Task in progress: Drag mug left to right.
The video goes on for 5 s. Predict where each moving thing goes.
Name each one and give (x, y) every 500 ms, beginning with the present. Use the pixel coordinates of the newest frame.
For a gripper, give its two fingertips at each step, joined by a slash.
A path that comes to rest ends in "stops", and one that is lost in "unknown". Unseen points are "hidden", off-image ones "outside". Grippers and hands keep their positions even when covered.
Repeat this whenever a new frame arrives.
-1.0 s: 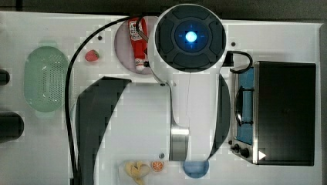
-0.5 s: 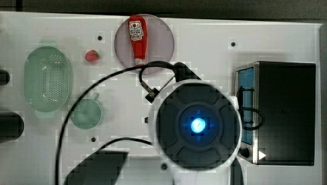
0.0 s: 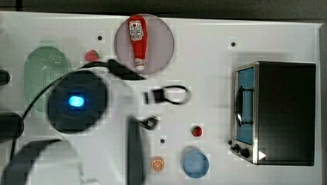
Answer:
green mug: hidden (86, 113) (86, 113) (86, 113) (87, 114) (91, 115) (108, 114) (125, 113) (139, 114) (154, 115) (168, 115)
gripper: (143, 116)/(114, 100) (108, 130)/(84, 124) (106, 123)/(83, 121) (113, 125)/(96, 125) (107, 124)/(100, 124) (111, 120)/(104, 120) (126, 115)/(119, 114) (144, 112)/(138, 112) (160, 115)/(152, 115) (174, 115)/(167, 115) (188, 116)/(181, 116)

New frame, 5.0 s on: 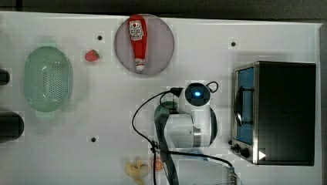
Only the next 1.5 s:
green mug: (169, 115) (179, 117) stops
gripper: (189, 116)/(182, 116) (201, 119)/(190, 118) (212, 112)/(189, 107) (201, 100)/(177, 77)

